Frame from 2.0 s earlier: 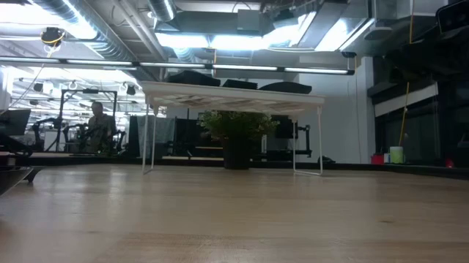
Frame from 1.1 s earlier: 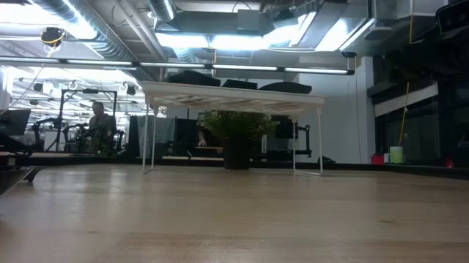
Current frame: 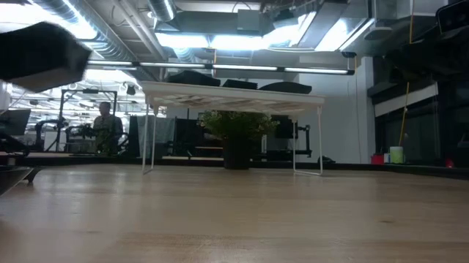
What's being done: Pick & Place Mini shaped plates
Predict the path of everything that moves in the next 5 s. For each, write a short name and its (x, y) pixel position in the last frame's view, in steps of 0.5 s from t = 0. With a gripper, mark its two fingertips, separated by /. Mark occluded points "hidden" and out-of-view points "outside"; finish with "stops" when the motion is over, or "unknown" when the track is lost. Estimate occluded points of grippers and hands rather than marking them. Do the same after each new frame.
black curved mini plate: hidden hidden hidden (185, 45) (193, 54) (197, 59) (196, 67) (193, 72) (193, 79) stops
robot's left gripper: outside (100, 22)/(100, 22) (151, 20)/(151, 20) (166, 48)/(166, 48) (173, 54)/(173, 54) (180, 62)/(180, 62) (172, 66)/(172, 66) (173, 71)/(173, 71) (175, 70)/(172, 71) (173, 66)/(169, 67) (153, 40)/(149, 37)

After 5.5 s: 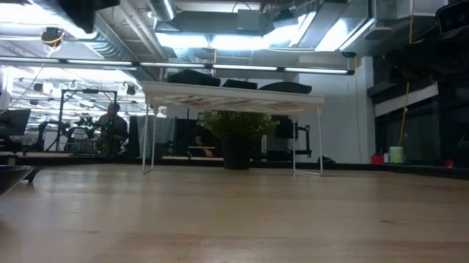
black oval mini plate: (6, 179) (6, 179) (6, 179) (6, 179) (6, 179) (6, 179) (6, 179) (7, 180) (13, 183) (27, 186) (71, 170)
robot's left gripper: (89, 35)/(82, 29) outside (108, 14)/(96, 5) (58, 53)/(35, 44) outside outside outside outside outside outside outside

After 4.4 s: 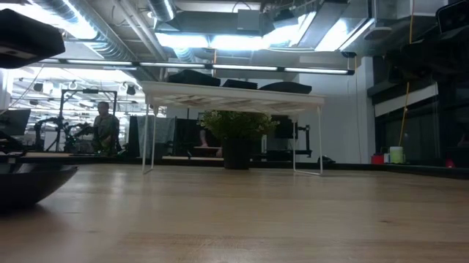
black oval mini plate: (22, 186) (59, 176) (119, 150) (168, 107) (207, 82) (238, 69) (260, 49) (267, 20) (269, 22) (276, 42) (280, 62)
robot's left gripper: outside outside (70, 144)/(70, 144) (139, 103)/(139, 103) (214, 63)/(214, 63) (250, 52)/(250, 52) (251, 44)/(251, 44) outside (265, 16)/(265, 16) (276, 30)/(276, 30) (281, 60)/(281, 60)

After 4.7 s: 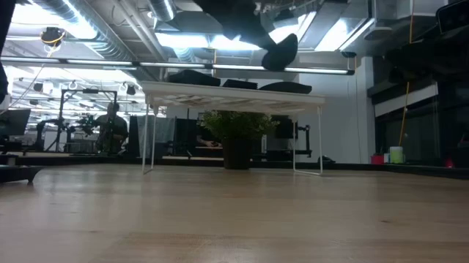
black oval mini plate: (280, 53) (280, 69) (281, 82) (281, 82) (281, 82) (284, 83) (286, 85) stops
robot's left gripper: (277, 48)/(277, 48) (282, 61)/(282, 61) (280, 61)/(282, 62) (276, 65)/(278, 65) (268, 72)/(268, 72) (274, 80)/(274, 80) (298, 49)/(298, 49) (288, 57)/(288, 57) (241, 50)/(241, 50) (176, 33)/(176, 33) (103, 37)/(102, 36)

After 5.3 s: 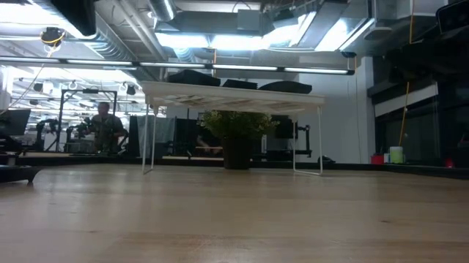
black rectangular footed mini plate: (13, 174) (13, 174) (13, 174) (13, 174) (13, 174) (13, 174) (13, 174) (13, 174) (13, 174) (15, 174) (32, 165)
robot's left gripper: (87, 35)/(84, 32) (30, 72)/(14, 66) outside (4, 143)/outside (58, 143)/(51, 145) (43, 124)/(39, 123) (34, 140)/(28, 139) (36, 160)/(12, 158) (28, 173)/(4, 172) (17, 177)/(7, 176) (45, 163)/(44, 163)

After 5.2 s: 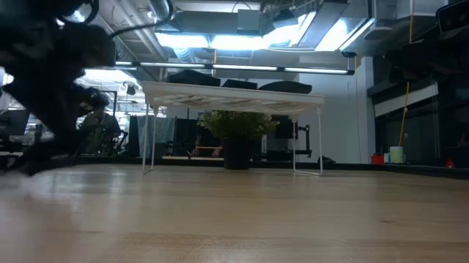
black rectangular footed mini plate: (47, 156) (125, 75) (177, 34) (214, 13) (230, 24) (240, 50) (239, 65) (239, 78) (239, 82) stops
robot's left gripper: (69, 143)/(68, 143) (131, 73)/(131, 73) (180, 10)/(180, 10) (206, 11)/(206, 11) (220, 19)/(220, 19) (234, 49)/(234, 49) (235, 57)/(235, 57) (232, 75)/(232, 75) (233, 77)/(233, 76) (236, 71)/(238, 67) (230, 37)/(231, 32)

